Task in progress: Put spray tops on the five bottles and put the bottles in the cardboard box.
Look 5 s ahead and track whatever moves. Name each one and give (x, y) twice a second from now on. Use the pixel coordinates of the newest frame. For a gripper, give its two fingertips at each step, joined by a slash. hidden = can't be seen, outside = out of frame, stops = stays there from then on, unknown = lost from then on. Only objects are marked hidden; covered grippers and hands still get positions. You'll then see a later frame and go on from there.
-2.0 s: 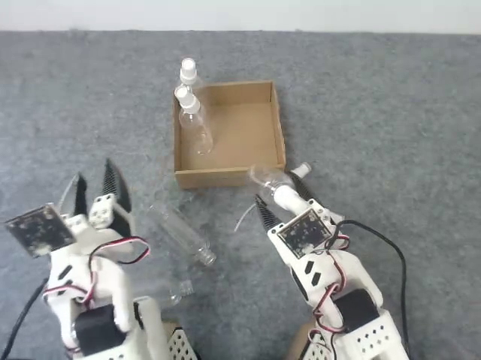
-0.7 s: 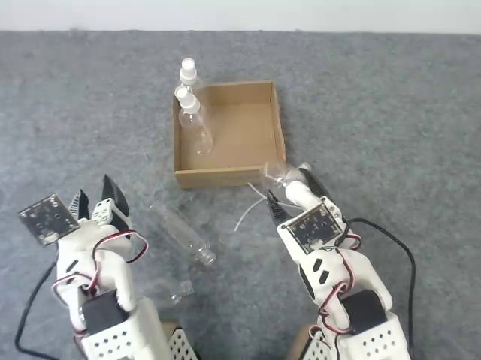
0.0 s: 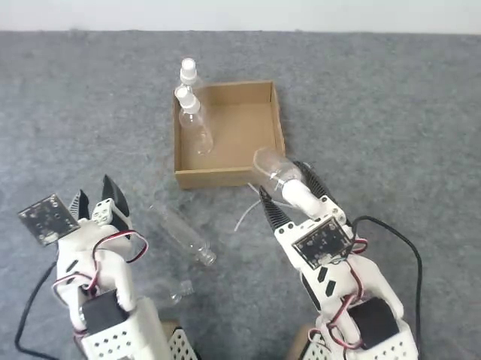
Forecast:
clear bottle with white spray top: (285, 180) (277, 169) (256, 163) hidden hidden (200, 137) (198, 141) (194, 145) stops
left gripper: (80, 189)/(105, 175) (78, 190)/(102, 176) (71, 193)/(95, 178) (59, 199)/(82, 181) stops
right gripper: (260, 187)/(294, 161) (253, 177)/(286, 150) (233, 172)/(265, 142) (211, 169)/(242, 144) (195, 154)/(222, 134) (188, 149)/(214, 130) (187, 152)/(212, 135) (185, 156)/(210, 139) stops

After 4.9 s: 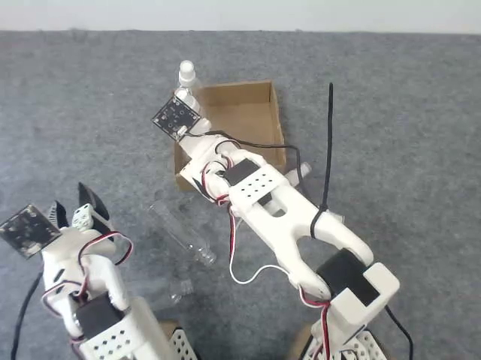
clear bottle without top: (181, 232) (181, 232) (181, 232) (181, 232) (181, 232) (181, 232) (181, 232) hidden (181, 232) (187, 225) hidden
clear bottle without top: (150, 294) (150, 294) (150, 294) (150, 294) (150, 294) (150, 294) (150, 294) (149, 294) (144, 297) (138, 301) (137, 301)
left gripper: (56, 200)/(80, 182) (56, 200)/(80, 182) (56, 200)/(80, 182) (56, 200)/(80, 182) (56, 200)/(80, 182) (50, 204)/(72, 185) (19, 223)/(38, 198) (0, 247)/(12, 218) (0, 266)/(2, 237) (0, 270)/(0, 241) (0, 270)/(0, 241)
right gripper: (183, 158)/(211, 139) (183, 163)/(217, 137) (187, 165)/(222, 139) (197, 175)/(231, 147) (211, 191)/(245, 163) (218, 206)/(250, 177) (191, 234)/(217, 200) (166, 260)/(184, 223) (164, 268)/(180, 231) (169, 261)/(184, 224) (175, 252)/(189, 216)

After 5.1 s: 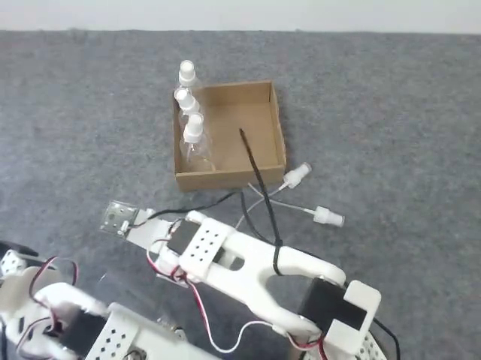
clear bottle without top: hidden hidden hidden (185, 232) (185, 232) (185, 232) (185, 232) (192, 232) (200, 230) (220, 217) (236, 208)
left gripper: (0, 270)/(0, 241) (0, 270)/(0, 241) (0, 270)/(0, 241) (0, 270)/(0, 241) (0, 270)/(0, 241) (0, 270)/(0, 241) (0, 270)/(0, 241) (11, 276)/(20, 249) (24, 284)/(45, 260) (37, 295)/(63, 274) (45, 305)/(73, 291)
right gripper: (176, 250)/(190, 214) (170, 255)/(188, 217) (173, 256)/(197, 219) (179, 240)/(209, 199) (180, 242)/(217, 182) (180, 244)/(207, 196) (179, 246)/(197, 210) (186, 245)/(200, 214) (195, 245)/(206, 216) (213, 230)/(227, 203) (229, 221)/(247, 196)

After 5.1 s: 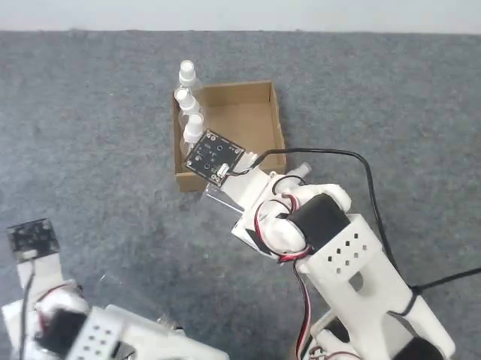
clear bottle without top: (240, 206) (240, 206) (249, 205) (300, 181) (333, 182) (366, 183) (382, 183) (387, 181) (393, 180) (389, 190) (373, 210)
clear bottle without top: (137, 301) (137, 301) (155, 279) (204, 268) (213, 266) (223, 263) (227, 262) stops
white spray top with tube: hidden hidden hidden (310, 211) (310, 211) (310, 211) (310, 211) (310, 211) (310, 211) (308, 212) (304, 219)
left gripper: (47, 308)/(75, 294) (64, 308)/(96, 301) (98, 272)/(129, 276) (150, 220)/(185, 221) (145, 210)/(179, 209) (139, 200)/(174, 197) (132, 198)/(166, 191) (124, 200)/(158, 189) (117, 202)/(149, 188) stops
right gripper: (232, 219)/(251, 194) (232, 219)/(251, 194) (241, 218)/(260, 193) (289, 196)/(313, 173) (320, 192)/(347, 180) (351, 188)/(380, 186) (369, 182)/(393, 190) (378, 174)/(393, 192) (386, 167)/(392, 195) (385, 174)/(387, 203) (364, 193)/(380, 222)

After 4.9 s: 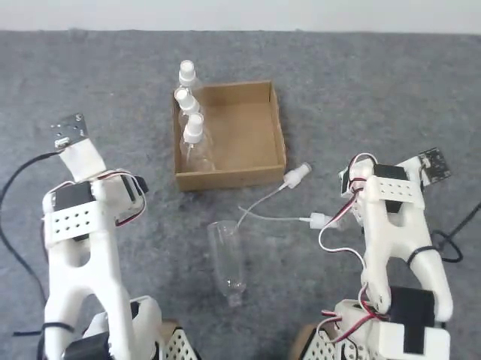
clear bottle without top: (372, 210) (375, 208) (375, 208) (375, 208) (375, 208) hidden hidden hidden (382, 209) (391, 211) (401, 213)
right gripper: (364, 194)/(378, 222) (365, 187)/(388, 220) (356, 196)/(395, 219) (354, 213)/(397, 207) (364, 228)/(390, 194) (372, 233)/(376, 190) (372, 239)/(373, 195) (369, 245)/(371, 202) (367, 252)/(370, 209) (360, 250)/(378, 215) (356, 244)/(391, 219)

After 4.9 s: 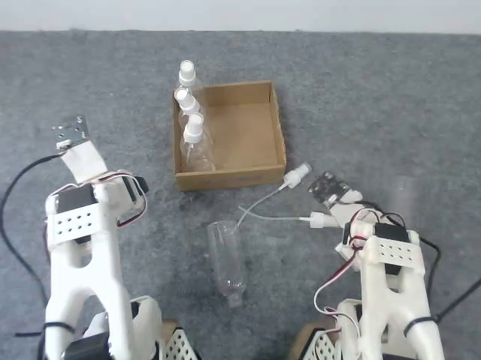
clear bottle without top: (401, 213) hidden hidden hidden hidden hidden hidden (378, 182) (382, 178) hidden hidden
right gripper: (353, 247)/(387, 220) (367, 233)/(405, 214) (384, 219)/(425, 209) (394, 220)/(433, 211) (388, 230)/(426, 217) (383, 240)/(419, 223) (357, 233)/(386, 209) (365, 212)/(366, 187) (377, 200)/(366, 174) (370, 209)/(373, 179) (363, 214)/(369, 184)

